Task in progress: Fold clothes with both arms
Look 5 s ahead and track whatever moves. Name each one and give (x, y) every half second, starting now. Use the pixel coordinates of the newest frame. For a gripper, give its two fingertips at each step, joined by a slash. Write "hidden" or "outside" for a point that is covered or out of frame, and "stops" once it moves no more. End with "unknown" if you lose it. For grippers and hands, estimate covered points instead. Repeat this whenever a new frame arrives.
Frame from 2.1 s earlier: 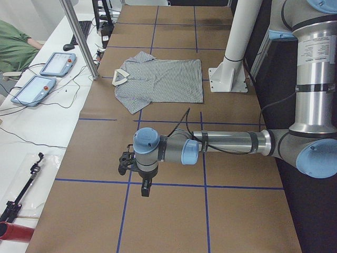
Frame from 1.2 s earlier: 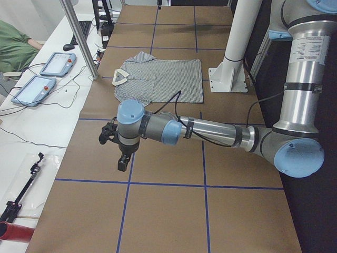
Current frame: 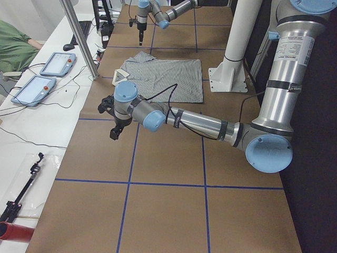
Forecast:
robot's left gripper: (117, 138)/(127, 125) (116, 137)/(127, 124) (116, 137)/(127, 124) (117, 138)/(127, 124) (117, 138)/(127, 124) (117, 138)/(127, 124) (117, 139)/(127, 126) (117, 139)/(127, 126) (113, 132)/(122, 119) (122, 113)/(125, 100) (129, 110)/(130, 99)
robot's right gripper: (141, 46)/(141, 41) (142, 53)/(142, 48) (143, 55)/(143, 50) (142, 55)/(142, 51) (142, 54)/(142, 54) (140, 53)/(140, 53) (139, 61)/(139, 61) (136, 66)/(136, 66) (136, 68)/(136, 65) (138, 60)/(139, 53) (142, 47)/(143, 42)

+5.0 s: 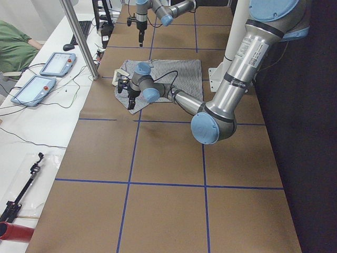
robot's left gripper: (129, 109)/(130, 98) (133, 115)/(133, 104) (133, 116)/(133, 106) (132, 115)/(133, 108) (132, 110)/(132, 108) (130, 93)/(130, 93) (129, 86)/(129, 86) (132, 84)/(132, 84) (133, 85)/(132, 79) (135, 93)/(135, 83) (137, 99)/(136, 88)

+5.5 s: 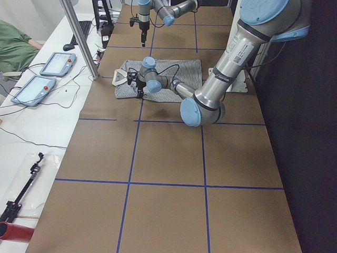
robot's left gripper: (138, 98)/(138, 88) (139, 96)/(139, 85) (142, 93)/(141, 83) (151, 88)/(151, 78) (159, 86)/(159, 76) (169, 92)/(168, 81) (172, 92)/(171, 81) stops
robot's right gripper: (144, 47)/(145, 42) (144, 47)/(145, 41) (144, 47)/(145, 41) (144, 46)/(146, 41) (151, 46)/(153, 40) (173, 53)/(175, 47) (191, 61)/(193, 56) (196, 62)/(197, 57) (198, 63)/(199, 58) (198, 63)/(199, 61) (198, 62)/(198, 62)

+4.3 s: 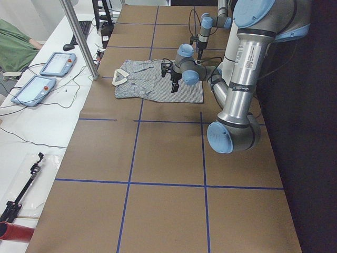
striped polo shirt: (160, 81) (160, 81) (160, 81) (160, 81) (160, 81) (160, 81) (160, 81) (160, 81) (160, 80) (167, 78) (175, 76)
robot's left gripper: (172, 92)/(172, 81) (173, 92)/(172, 81) (178, 95)/(176, 85) (197, 100)/(193, 91) (201, 103)/(197, 94) (202, 105)/(198, 96) (203, 105)/(199, 98) (201, 102)/(201, 101) (201, 98)/(201, 97) (209, 89)/(209, 88) (217, 81)/(216, 81)
robot's right gripper: (198, 64)/(199, 59) (198, 62)/(198, 62) (198, 61)/(198, 61) (198, 60)/(198, 60) (198, 60)/(198, 60) (198, 60)/(198, 60) (198, 60)/(198, 60) (198, 59)/(198, 59) (198, 58)/(198, 58) (205, 52)/(205, 52) (213, 47)/(213, 47)

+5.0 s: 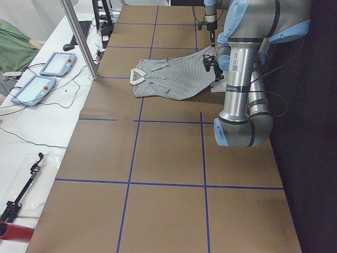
striped polo shirt: (175, 76) (169, 77) (162, 78) (157, 79) (156, 79) stops
robot's left gripper: (217, 81)/(216, 81) (203, 80)/(203, 80) (175, 84)/(175, 83) (156, 85)/(156, 85) (144, 91)/(144, 90) (136, 91)/(136, 91) (134, 88)/(134, 88) (136, 91)/(134, 86) (137, 92)/(134, 82) (139, 88)/(136, 78) (141, 87)/(138, 77)
robot's right gripper: (213, 47)/(213, 47) (196, 47)/(196, 47) (169, 48)/(169, 48) (150, 48)/(150, 48) (142, 49)/(142, 49) (139, 51)/(139, 51) (138, 51)/(139, 51) (139, 52)/(139, 52) (142, 52)/(144, 48) (159, 52)/(160, 47) (167, 60)/(168, 55)

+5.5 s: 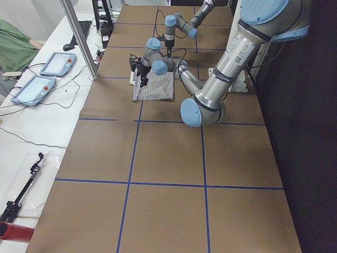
striped polo shirt: (154, 80) (159, 77) (164, 73) (168, 71) (172, 70) (176, 69) (177, 69) (177, 69) (175, 71) (172, 73) (168, 76)
robot's left gripper: (141, 87)/(138, 77) (141, 87)/(138, 77) (142, 87)/(139, 77) (144, 86)/(141, 76) (149, 85)/(147, 75) (173, 87)/(168, 78) (182, 91)/(177, 83) (181, 90)/(178, 86) (175, 88)/(175, 88) (160, 90)/(160, 90) (139, 92)/(139, 91)
robot's right gripper: (169, 63)/(170, 59) (170, 62)/(170, 61) (173, 59)/(173, 59) (197, 55)/(197, 55) (211, 56)/(211, 55) (197, 52)/(198, 48) (189, 48)/(190, 45) (188, 48)/(190, 45) (188, 48)/(189, 45) (186, 48)/(188, 45) (182, 49)/(184, 46)

